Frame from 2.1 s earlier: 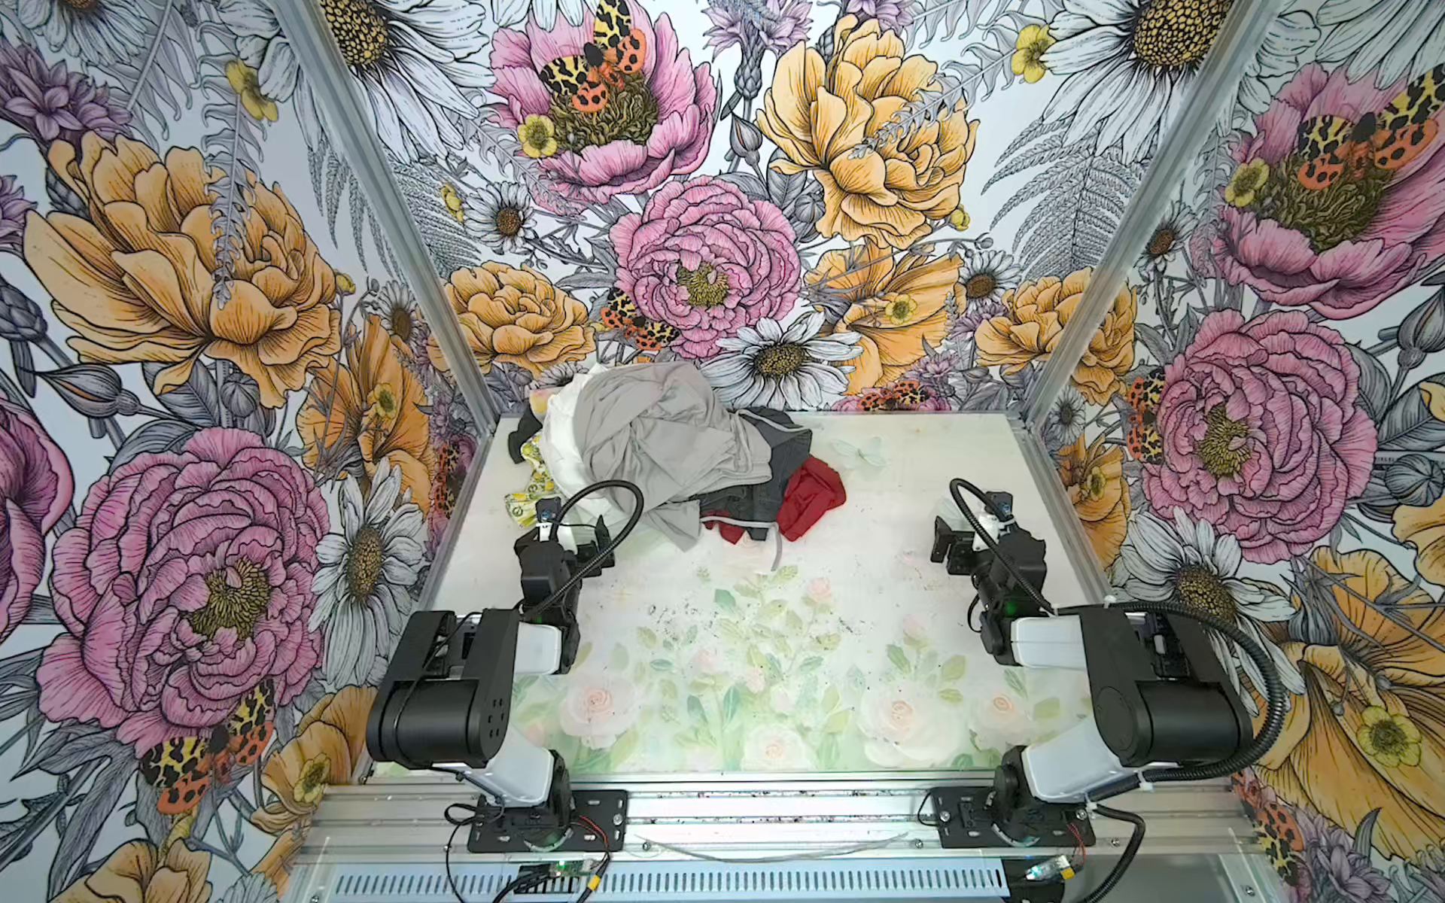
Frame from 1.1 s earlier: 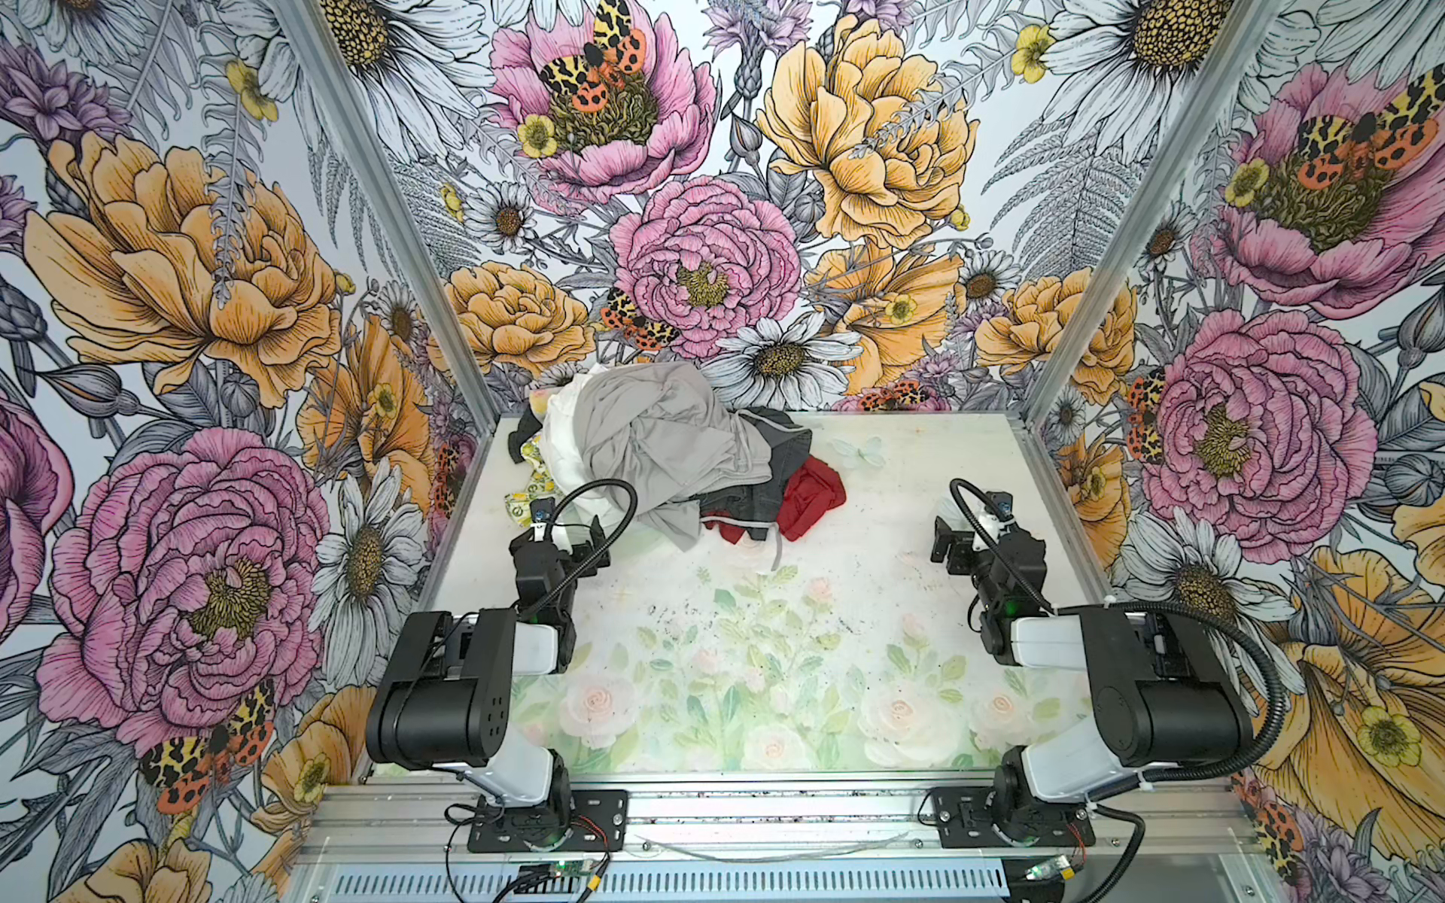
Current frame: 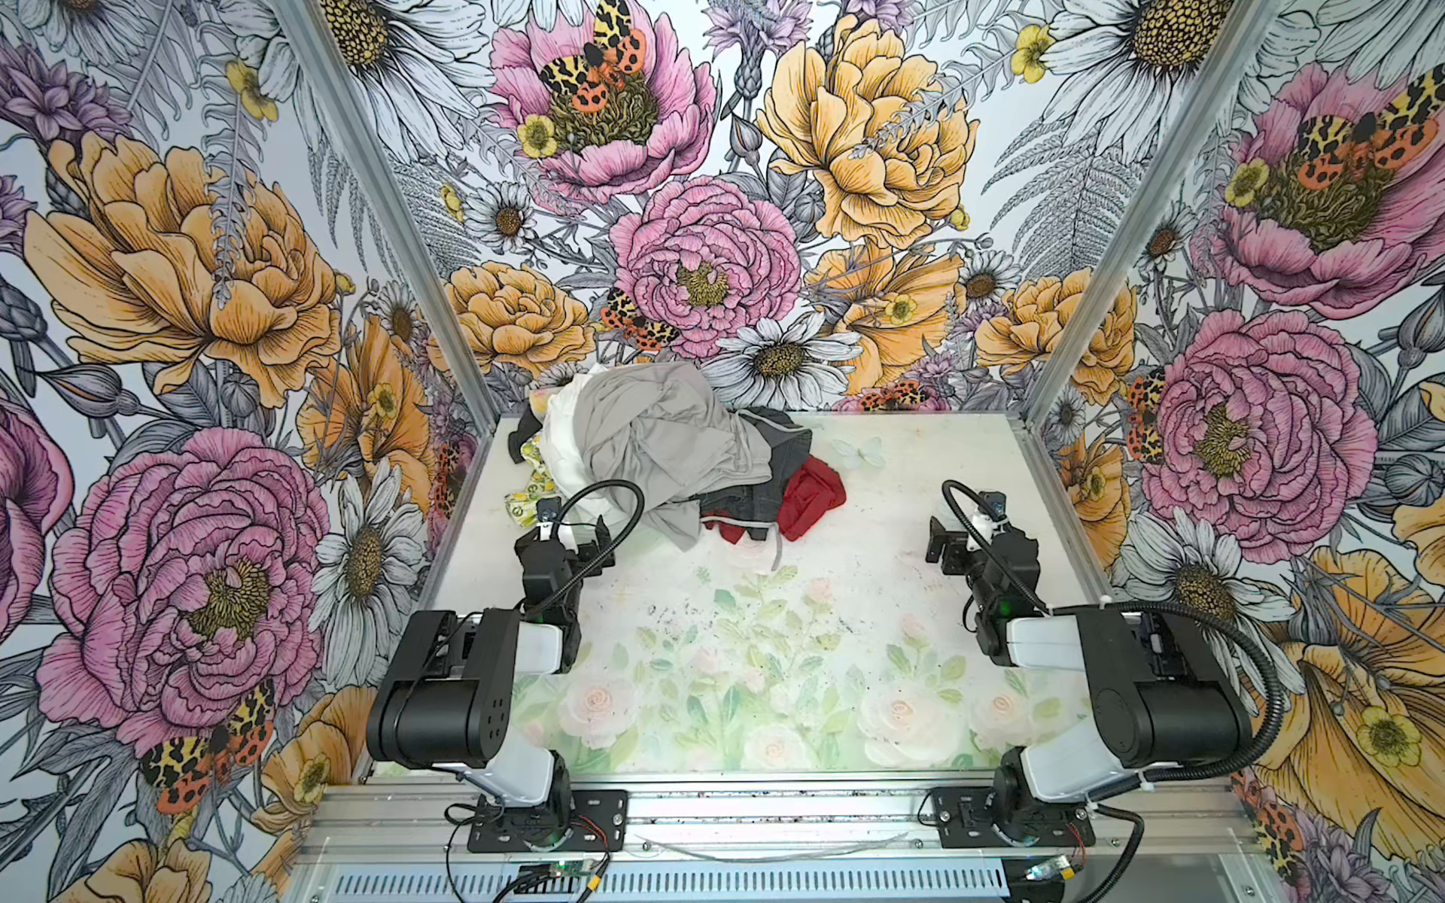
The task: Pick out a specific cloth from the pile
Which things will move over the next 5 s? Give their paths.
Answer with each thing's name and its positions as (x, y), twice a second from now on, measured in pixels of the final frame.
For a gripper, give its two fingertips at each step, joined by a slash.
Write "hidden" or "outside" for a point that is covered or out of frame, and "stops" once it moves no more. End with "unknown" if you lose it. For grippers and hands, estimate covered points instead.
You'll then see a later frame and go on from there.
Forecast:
robot's left gripper: (545, 526)/(601, 520) (536, 528)/(593, 519) (503, 500)/(557, 475) (512, 509)/(559, 479) (528, 487)/(550, 468) (535, 482)/(556, 465) (551, 490)/(571, 476) (555, 482)/(568, 473) (562, 476)/(563, 476) (566, 455)/(567, 455) (538, 366)/(539, 365)
robot's right gripper: (933, 520)/(990, 522) (936, 515)/(996, 519) (936, 500)/(998, 503) (855, 529)/(905, 504) (803, 570)/(839, 532) (794, 574)/(826, 538) (778, 582)/(808, 542) (782, 573)/(813, 536) (783, 574)/(813, 538) (785, 572)/(816, 537) (778, 555)/(811, 522)

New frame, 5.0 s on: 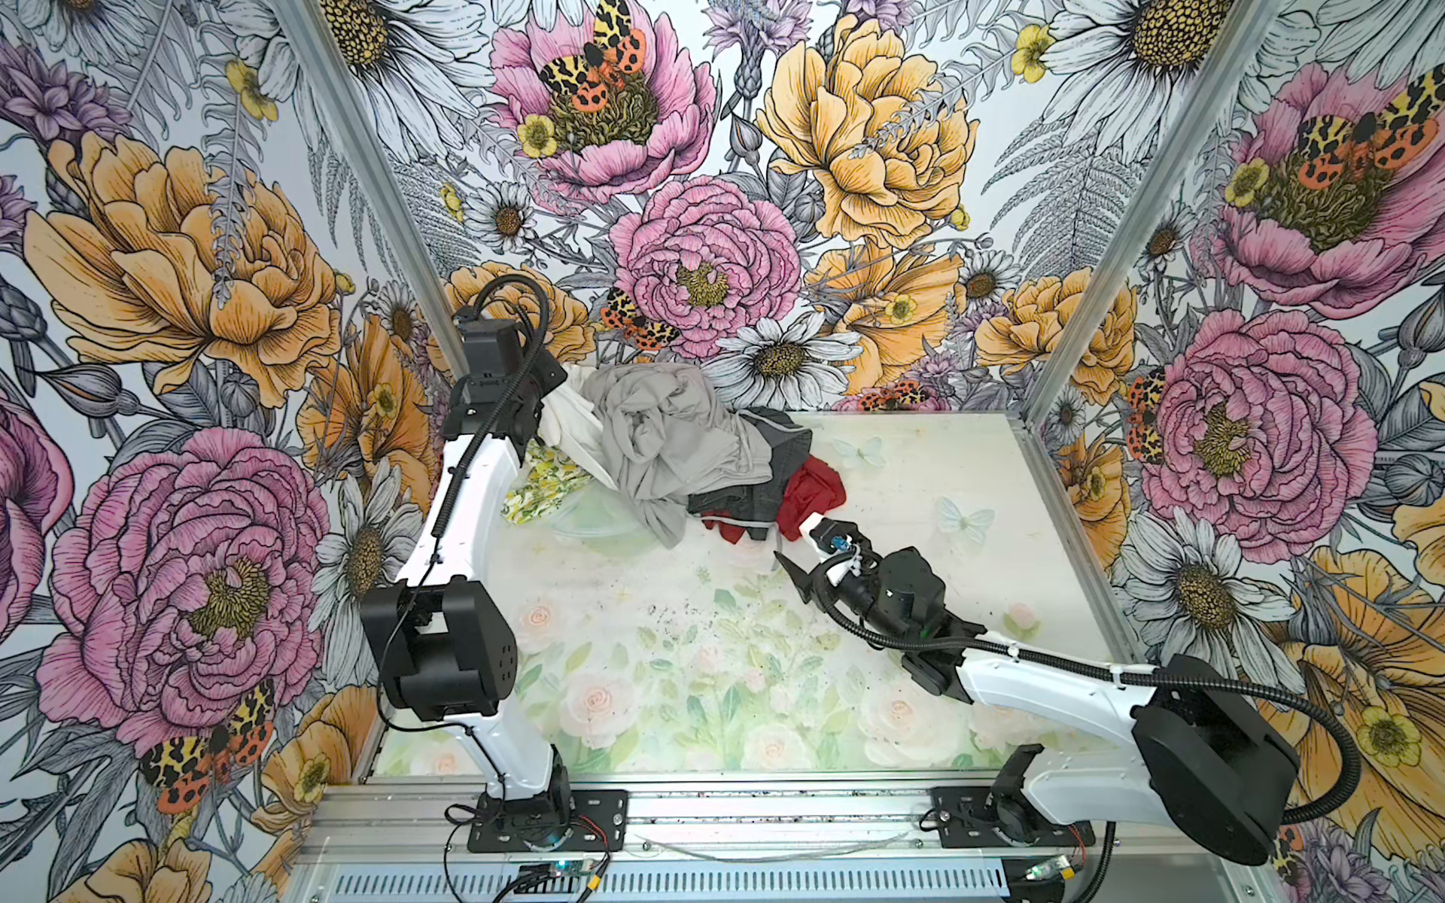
white cloth: (585, 431) (577, 405) (591, 407) (594, 426) (609, 433) (640, 414) (673, 408) (772, 400) (906, 412) (1011, 429) (1052, 433)
light grey cloth: (671, 440) (678, 440) (683, 446) (684, 453) (687, 462) (694, 473) stops
robot's left gripper: (536, 359)/(537, 359) (537, 310)/(537, 309) (566, 292)/(566, 291) (585, 347)/(586, 346) (551, 412)/(556, 409) (555, 428)/(591, 409) (572, 425)/(615, 410) (619, 438)/(664, 431) (637, 451)/(682, 447) (649, 458)/(693, 454) (652, 460)/(696, 457)
robot's right gripper: (776, 553)/(809, 520) (703, 501)/(734, 467) (605, 472)/(645, 428) (600, 404)/(620, 393) (630, 382)/(632, 382) (664, 305)/(665, 307) (712, 315)/(713, 317) (831, 293)/(832, 295) (1002, 298)/(1002, 300) (1119, 286)/(1120, 289) (1212, 247)/(1213, 249)

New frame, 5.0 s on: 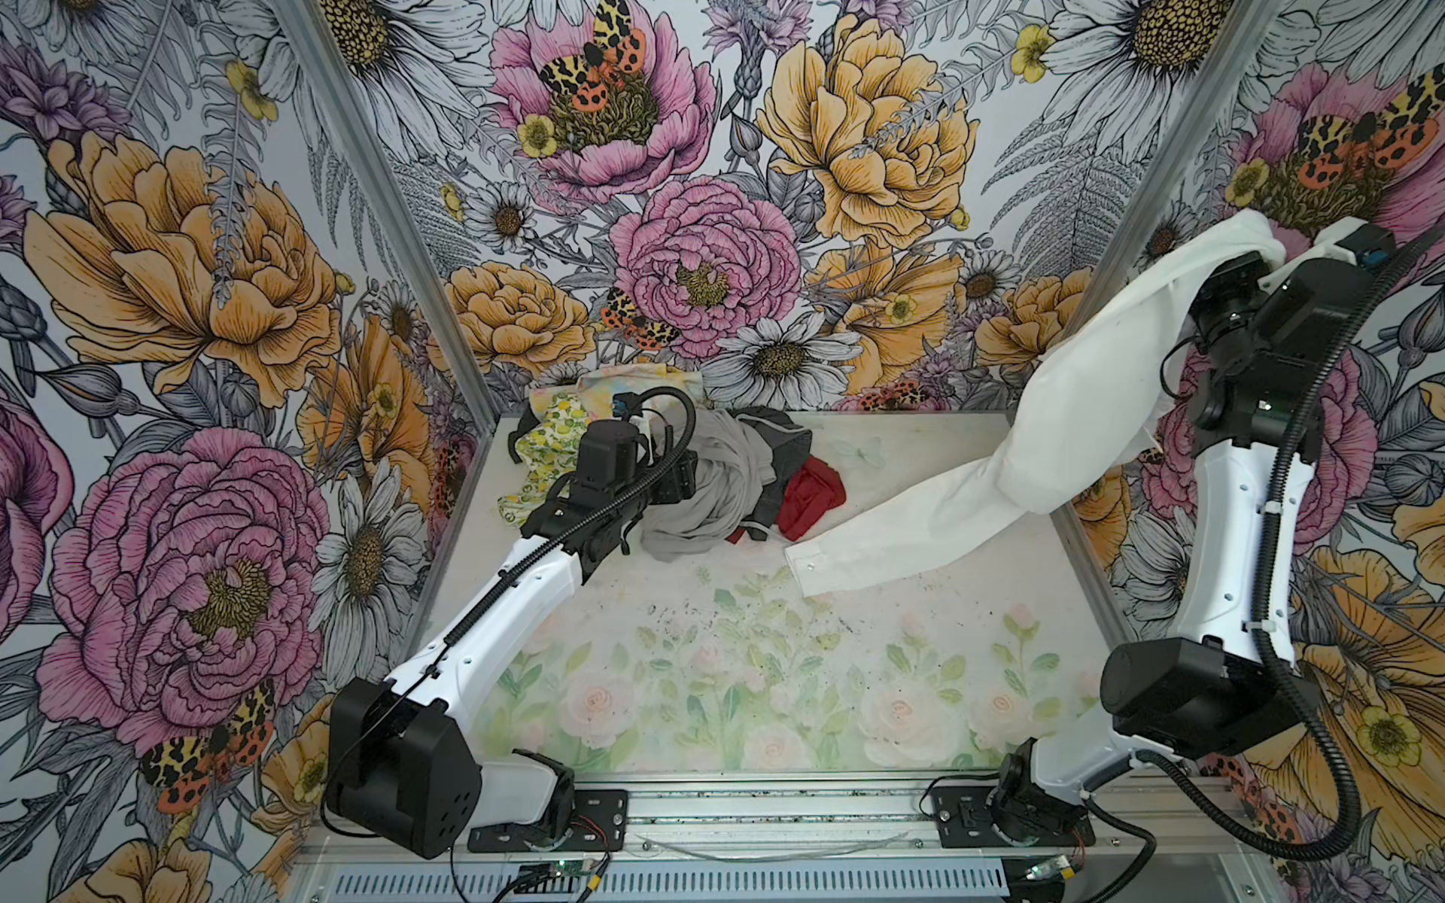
white cloth: (1052, 433) (1061, 437) (1021, 461) (931, 537) (910, 551) (910, 544) (915, 542) (953, 518) (951, 503) stops
robot's right gripper: (1212, 247)/(1213, 249) (1244, 239)/(1246, 242) (1093, 295)/(1094, 297) (944, 495)/(946, 496) (877, 540)/(910, 549) (860, 565)/(896, 569) (917, 543)/(919, 543) (1002, 437)/(1004, 437) (978, 453)/(991, 457) (1002, 411)/(1051, 433) (874, 519)/(917, 521)

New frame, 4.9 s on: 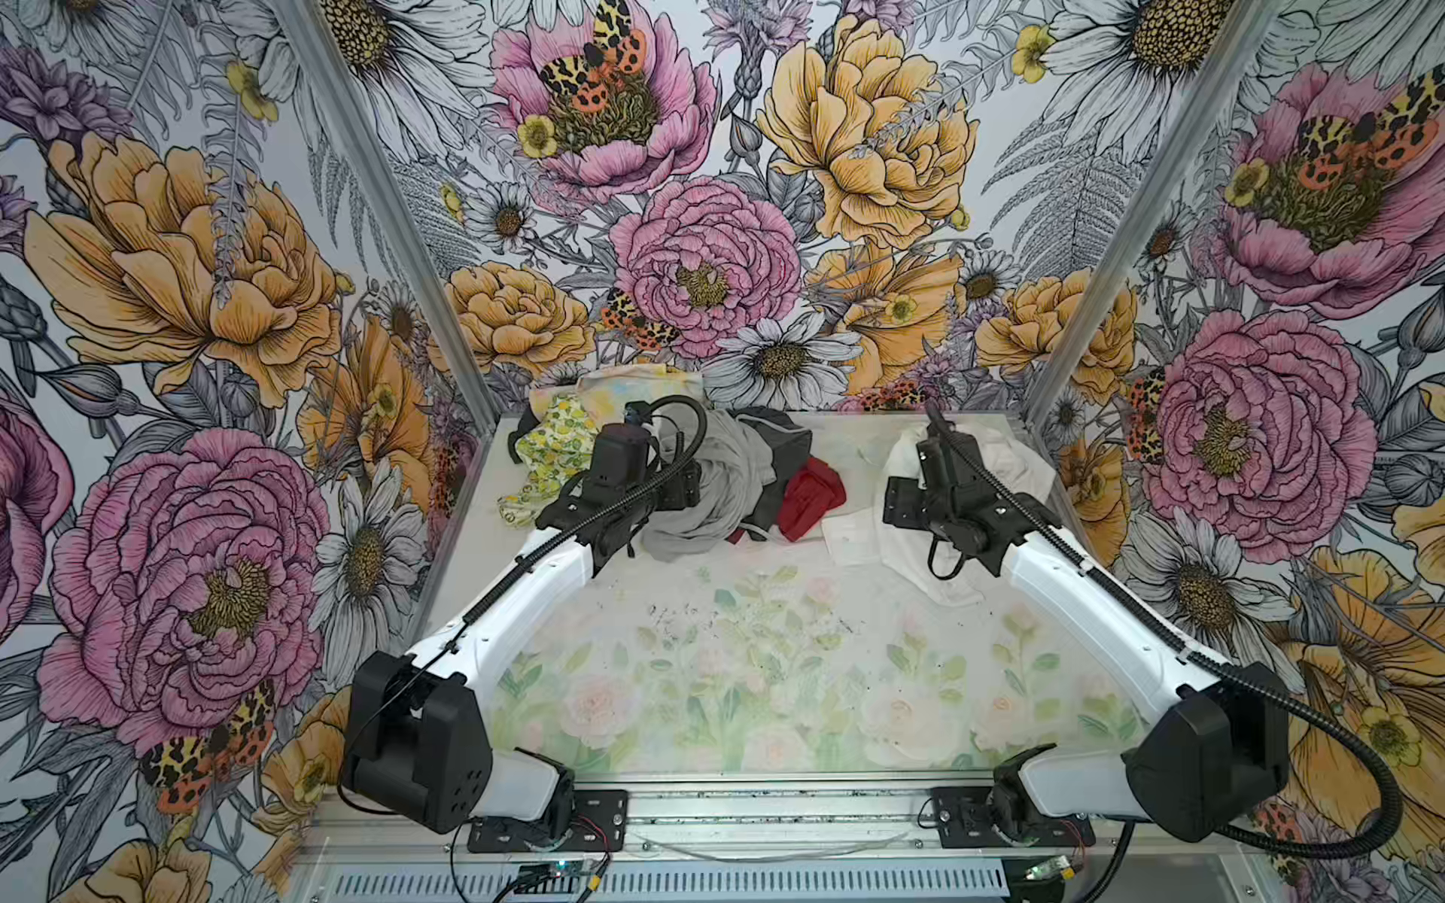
robot's left gripper: (655, 471)/(700, 469) (655, 471)/(699, 469) (662, 471)/(707, 472) (714, 484)/(752, 496) (728, 490)/(765, 504) (724, 490)/(763, 502) (718, 489)/(758, 500) (703, 483)/(746, 495) (606, 463)/(668, 461) (521, 541)/(580, 520) (538, 530)/(596, 521)
robot's right gripper: (890, 493)/(935, 498) (829, 565)/(864, 560) (828, 558)/(857, 554) (849, 547)/(851, 547) (929, 479)/(930, 480) (996, 500)/(997, 500) (975, 496)/(993, 502) (960, 417)/(1018, 431) (932, 488)/(996, 491) (933, 524)/(995, 527) (939, 535)/(1000, 540)

